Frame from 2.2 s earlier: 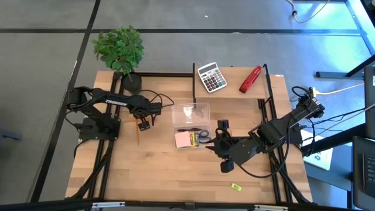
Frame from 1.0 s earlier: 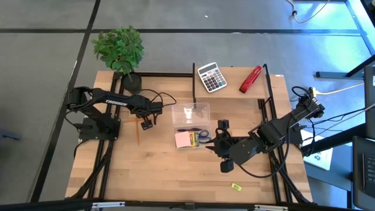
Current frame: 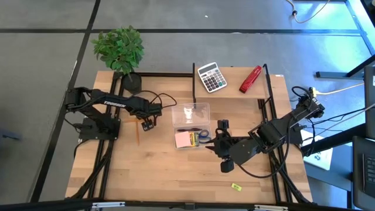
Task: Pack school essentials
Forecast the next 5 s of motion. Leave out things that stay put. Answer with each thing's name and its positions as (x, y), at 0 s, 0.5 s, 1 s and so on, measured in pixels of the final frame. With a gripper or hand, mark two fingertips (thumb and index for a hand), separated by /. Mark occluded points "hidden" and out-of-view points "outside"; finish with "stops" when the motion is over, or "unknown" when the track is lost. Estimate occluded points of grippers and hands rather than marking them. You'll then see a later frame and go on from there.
orange pencil: (136, 120) (136, 120) (136, 120) (136, 120) (136, 120) (133, 122) (133, 124) (148, 127) (172, 126) (185, 124) (191, 124)
robot's left gripper: (142, 112)/(146, 122) (143, 114)/(146, 122) (145, 117)/(146, 121) (145, 120)/(146, 121) (147, 118)/(147, 118) (143, 117)/(143, 117) (142, 122)/(142, 122) (161, 124)/(161, 124) (181, 129)/(181, 129) (196, 125)/(196, 125) (198, 125)/(198, 125)
robot's right gripper: (206, 146)/(206, 143) (206, 146)/(206, 143) (206, 146)/(206, 143) (206, 146)/(206, 143) (206, 146)/(206, 143) (206, 147)/(206, 143) (207, 149)/(206, 146) (209, 152)/(209, 148) (218, 143)/(218, 140) (224, 129)/(224, 125) (223, 129)/(224, 126)

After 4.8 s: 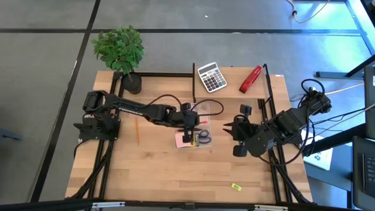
orange pencil: (191, 124) (191, 124) (191, 125) (191, 125) (191, 127) (193, 132) stops
robot's left gripper: (198, 124)/(198, 124) (198, 126)/(198, 126) (198, 127)/(198, 127) (197, 128)/(197, 128) (197, 128)/(197, 128) (197, 126)/(198, 129) (189, 125)/(189, 128) (157, 126)/(159, 128) (136, 131)/(139, 132) (137, 134)/(139, 135) (138, 135)/(141, 136)
robot's right gripper: (223, 129)/(224, 126) (223, 129)/(224, 126) (223, 129)/(224, 126) (223, 129)/(224, 126) (223, 129)/(224, 126) (223, 129)/(224, 126) (223, 130)/(224, 126) (223, 130)/(224, 126) (222, 130)/(223, 126) (222, 128)/(223, 124) (224, 140)/(224, 136)

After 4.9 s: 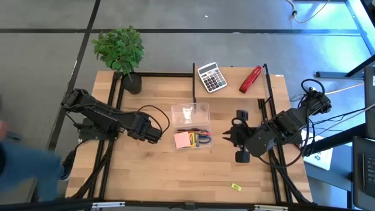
hand on the right: (2, 123)/(6, 125) (52, 60)/(57, 62) (74, 26)/(79, 28) outside outside outside outside outside outside outside outside

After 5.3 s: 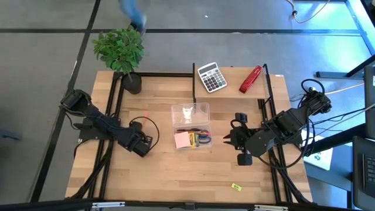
orange pencil: (142, 127) (150, 133) (162, 137) (175, 135) (186, 131) (191, 132) stops
hand on the left: outside (124, 14)/(127, 16) (76, 60)/(80, 62) (66, 92)/(71, 90) (21, 165)/(27, 162) outside outside outside outside outside outside
robot's left gripper: (139, 136)/(139, 136) (148, 140)/(148, 140) (159, 142)/(159, 142) (171, 137)/(171, 137) (184, 131)/(184, 131) (186, 133)/(186, 134) (186, 133)/(186, 133) (186, 130)/(186, 133) (186, 132)/(186, 134) (186, 131)/(186, 134) (191, 129)/(191, 133)
robot's right gripper: (224, 142)/(224, 139) (225, 140)/(225, 137) (225, 139)/(225, 135) (225, 130)/(225, 127) stops

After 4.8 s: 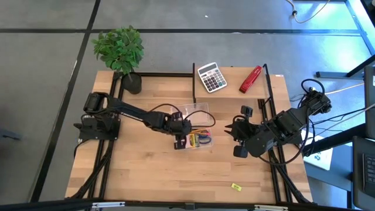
robot's left gripper: (187, 131)/(187, 134) (198, 129)/(198, 133) (199, 133)/(199, 136) (201, 132)/(201, 136) (200, 129)/(200, 133) (198, 129)/(198, 133) (198, 130)/(198, 133) (188, 129)/(188, 133) (178, 128)/(178, 132) (177, 129)/(177, 132) (181, 129)/(181, 133)

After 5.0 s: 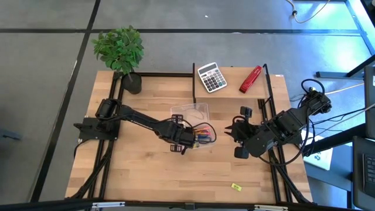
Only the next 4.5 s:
robot's left gripper: (181, 129)/(181, 133) (182, 137)/(182, 141) (172, 158)/(172, 162) (168, 166)/(168, 170) (168, 164)/(169, 169) (166, 165)/(167, 170) stops
robot's right gripper: (225, 132)/(226, 129) (224, 138)/(224, 134) (234, 166)/(233, 163) (236, 181)/(235, 178) (238, 189)/(237, 185) (236, 191)/(236, 181) stops

